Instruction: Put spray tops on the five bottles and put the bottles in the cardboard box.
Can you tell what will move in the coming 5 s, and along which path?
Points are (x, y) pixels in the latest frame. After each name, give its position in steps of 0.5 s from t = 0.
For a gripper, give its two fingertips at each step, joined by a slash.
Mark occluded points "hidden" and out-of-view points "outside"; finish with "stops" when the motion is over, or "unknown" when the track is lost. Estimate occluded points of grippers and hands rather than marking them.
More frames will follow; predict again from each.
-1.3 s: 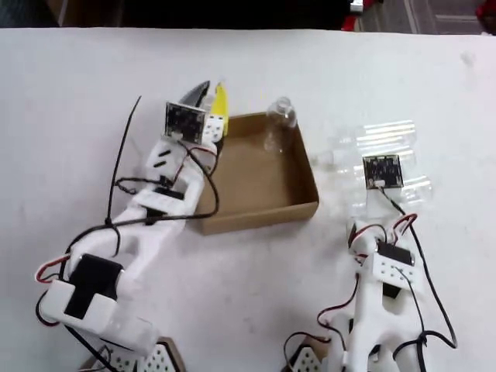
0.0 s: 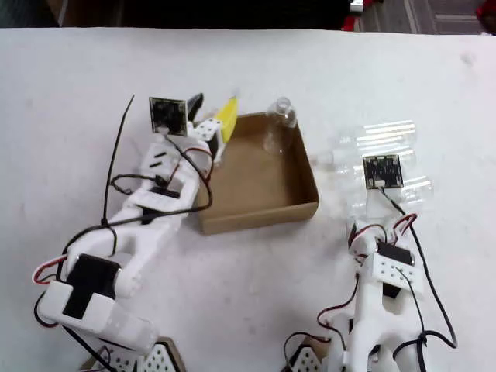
left gripper: (201, 94)/(235, 97) (189, 95)/(226, 95) (177, 96)/(217, 93) (165, 98)/(208, 91) (139, 147)/(177, 141) (128, 160)/(165, 151) (121, 159)/(156, 147) (121, 156)/(155, 143) stops
right gripper: (372, 222)/(381, 224) (371, 223)/(381, 225) (371, 224)/(380, 226) (370, 225)/(380, 226) (373, 220)/(382, 222) (384, 193)/(393, 192) (386, 152)/(394, 145) (370, 148)/(373, 134) (362, 148)/(362, 127) stops

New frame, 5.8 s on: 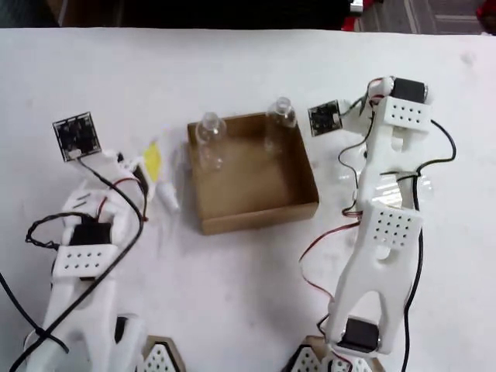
clear plastic bottle: (377, 167) (381, 176) (380, 173) stops
clear plastic bottle: (391, 195) (397, 203) stops
right gripper: (371, 153)/(366, 129) (371, 155)/(365, 131) (372, 147)/(371, 122) (371, 145)/(370, 121) (369, 153)/(364, 129) (365, 152)/(361, 136) (364, 151)/(361, 140) (362, 144)/(359, 133) (363, 126)/(366, 117) (366, 105)/(374, 99) (346, 101)/(356, 97)

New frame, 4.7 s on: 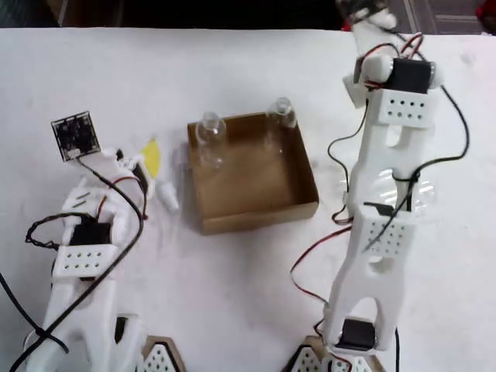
right gripper: (367, 97)/(377, 92) (331, 104)/(343, 101) (284, 114)/(296, 111) (245, 112)/(259, 109) (229, 102)/(244, 102) (226, 106)/(239, 105) (229, 100)/(242, 100) (231, 100)/(246, 100) (240, 93)/(264, 94) (275, 66)/(303, 70) (331, 101)/(358, 95)

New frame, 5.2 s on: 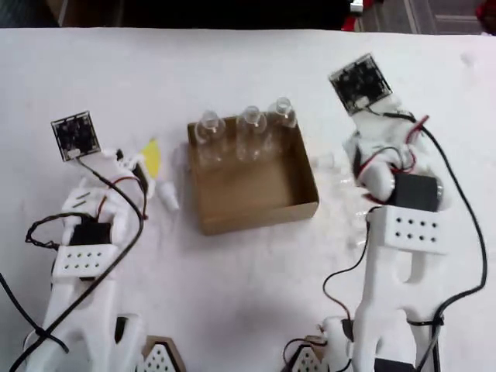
right gripper: (360, 132)/(384, 118) (384, 159)/(405, 142) (377, 184)/(394, 164) (372, 188)/(385, 166) (364, 186)/(364, 161) (356, 188)/(352, 164) (358, 190)/(352, 166) (358, 191)/(352, 168) (357, 190)/(352, 170) (357, 186)/(354, 173) (359, 184)/(356, 173)

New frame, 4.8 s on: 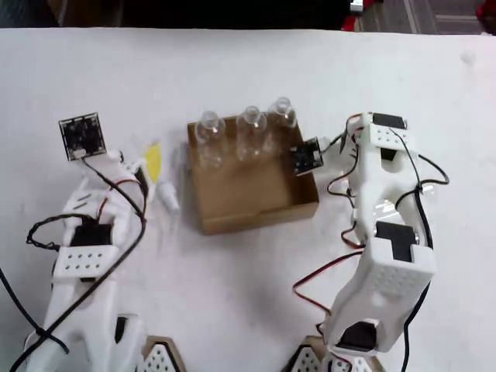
clear plastic bottle: (379, 171) (379, 171) (377, 169) (374, 167) (372, 165) hidden hidden hidden hidden hidden (238, 191)
right gripper: (359, 184)/(356, 173) (359, 184)/(356, 173) (356, 177)/(354, 166) (353, 171)/(353, 159) (350, 164)/(351, 153) (325, 157)/(332, 146) (226, 143)/(236, 134) (219, 158)/(236, 151) (221, 164)/(238, 157) (223, 169)/(240, 162) (226, 174)/(243, 168)

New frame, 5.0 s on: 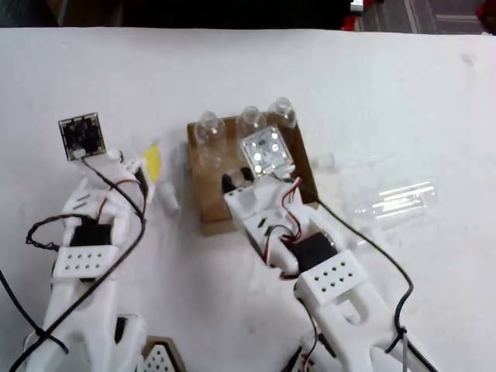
left gripper: (121, 153)/(157, 143) (121, 153)/(157, 143) (121, 153)/(157, 143) (121, 153)/(157, 143) (121, 153)/(157, 143) (121, 154)/(158, 144) (122, 155)/(159, 147) (130, 158)/(167, 153) (141, 160)/(177, 158) stops
right gripper: (226, 174)/(243, 168) (228, 175)/(253, 164) (285, 146)/(317, 141) (370, 165)/(396, 153) (377, 219)/(382, 195) (379, 223)/(378, 199) (393, 209)/(386, 187) (388, 208)/(379, 186) (380, 210)/(370, 188) (372, 218)/(361, 197) (370, 220)/(360, 199)

